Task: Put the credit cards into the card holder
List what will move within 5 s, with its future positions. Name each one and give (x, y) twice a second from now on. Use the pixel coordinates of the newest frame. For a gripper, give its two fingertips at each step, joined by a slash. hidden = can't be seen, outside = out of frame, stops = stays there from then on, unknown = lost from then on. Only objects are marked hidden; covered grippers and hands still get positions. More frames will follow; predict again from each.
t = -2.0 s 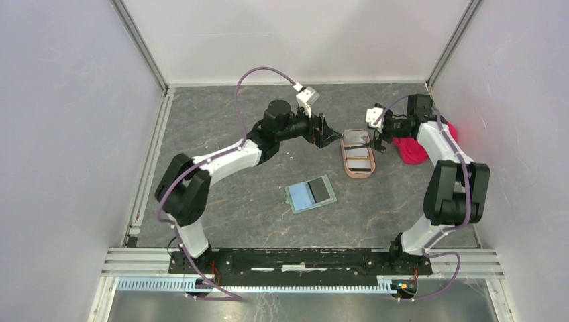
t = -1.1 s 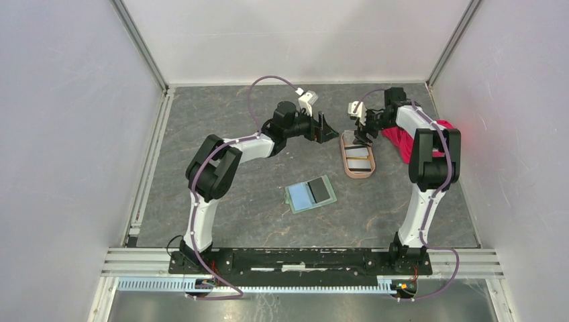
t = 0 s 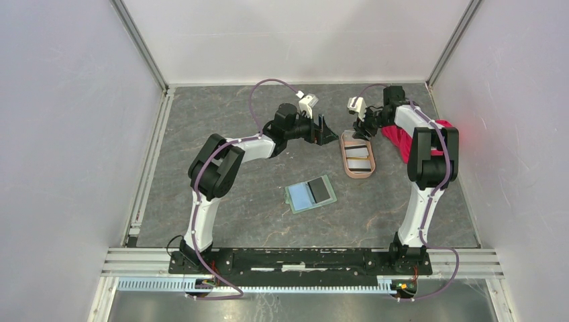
robot's left gripper: (326, 133)/(338, 138) (326, 133)/(338, 138) (327, 134)/(338, 139) (329, 134)/(340, 138) (329, 134)/(340, 138) (330, 134)/(340, 138) (334, 125)/(342, 130) (341, 124)/(346, 127) (346, 124)/(350, 127) stops

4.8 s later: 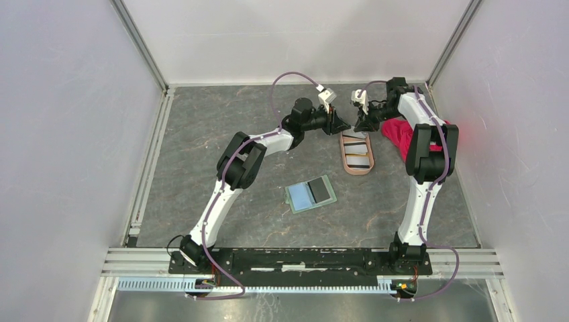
robot's left gripper: (349, 126)/(351, 127) (350, 129)/(350, 129) (349, 127)/(349, 127) (343, 128)/(343, 128) (351, 129)/(351, 129) (347, 123)/(349, 126) (331, 125)/(341, 133) (310, 108)/(325, 116) (312, 109)/(326, 116) stops
robot's right gripper: (354, 130)/(355, 129) (354, 135)/(355, 125) (357, 130)/(360, 113) (359, 130)/(363, 111) (361, 132)/(364, 113) (361, 133)/(364, 114) (355, 133)/(357, 114) (352, 133)/(354, 115) (351, 135)/(353, 118) (351, 132)/(353, 116) (352, 131)/(354, 113)

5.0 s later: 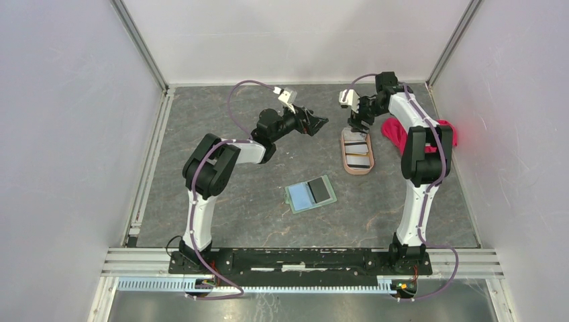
robot's left gripper: (314, 112)/(327, 119) (314, 112)/(328, 119) (315, 112)/(328, 119) (315, 112)/(328, 119) (315, 111)/(329, 119) (316, 112)/(329, 119) (316, 112)/(329, 120) (319, 112)/(331, 120) (327, 120)/(338, 126) (325, 122)/(336, 128) (322, 120)/(334, 126)
robot's right gripper: (352, 130)/(354, 113) (352, 135)/(353, 118) (352, 134)/(354, 119) (353, 132)/(354, 119) (353, 127)/(354, 117) (354, 126)/(354, 125) (355, 126)/(355, 125) (354, 126)/(354, 125) (353, 126)/(354, 123) (354, 135)/(355, 121) (354, 130)/(356, 117)

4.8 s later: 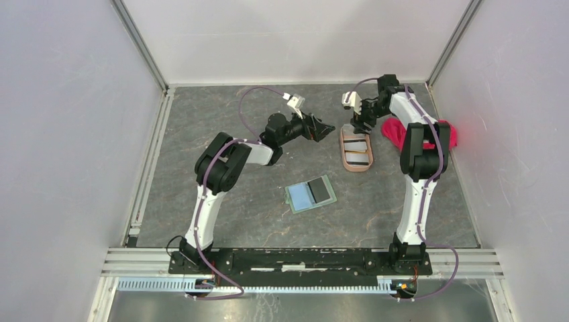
silver credit card: (353, 130) (353, 130) (354, 130) (353, 129) (353, 129) (352, 127) (347, 112) (348, 108) (348, 108) (348, 108) (334, 114)
robot's left gripper: (322, 121)/(334, 127) (322, 120)/(334, 126) (322, 120)/(334, 126) (322, 120)/(335, 126) (322, 120)/(335, 126) (322, 120)/(335, 126) (322, 120)/(335, 126) (318, 119)/(332, 126) (301, 98)/(317, 104) (279, 109)/(295, 110) (280, 110)/(296, 111)
robot's right gripper: (354, 132)/(356, 118) (354, 129)/(356, 118) (356, 124)/(357, 113) (354, 130)/(355, 117) (354, 129)/(355, 118) (355, 122)/(356, 115) (355, 120)/(355, 118) (355, 108)/(357, 104) (351, 99)/(359, 95) (352, 103)/(362, 103) (342, 106)/(348, 106)

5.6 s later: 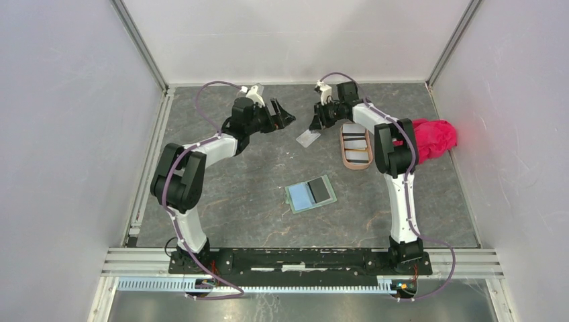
silver credit card: (308, 137) (293, 168) (286, 182) (278, 193) stops
robot's left gripper: (279, 122)/(294, 118) (276, 136)/(289, 129) (265, 166)/(279, 156) (266, 188)/(283, 174) (262, 208)/(276, 194) (267, 204)/(277, 192) (260, 196)/(268, 184) (264, 194)/(272, 185) (266, 197)/(274, 188) stops
robot's right gripper: (310, 129)/(313, 127) (297, 159)/(298, 157) (292, 174)/(293, 172) (283, 182)/(285, 180) stops

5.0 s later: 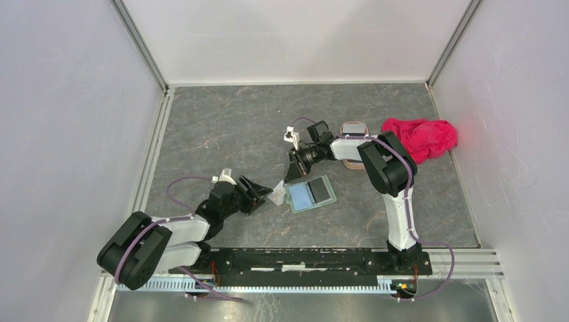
silver credit card: (278, 193) (279, 193) (280, 191) (282, 189) (281, 191) (281, 192) (281, 184) (281, 174) (290, 150) (307, 127) (309, 128)
robot's left gripper: (264, 200)/(271, 190) (267, 197)/(273, 187) (269, 194)/(274, 185) (273, 185)/(276, 177) (276, 185)/(278, 176) (278, 189)/(278, 185) (277, 186)/(277, 186) (274, 172)/(274, 172) (275, 142)/(275, 142) (299, 127)/(299, 127) (300, 129)/(300, 129)
robot's right gripper: (285, 182)/(286, 180) (286, 183)/(287, 182) (287, 182)/(288, 182) (287, 181)/(288, 181) (287, 182)/(288, 181) (287, 182)/(288, 181) (288, 177)/(291, 173) (294, 164)/(296, 156) (313, 143)/(314, 126) (319, 160)/(321, 150) (317, 150)/(318, 145)

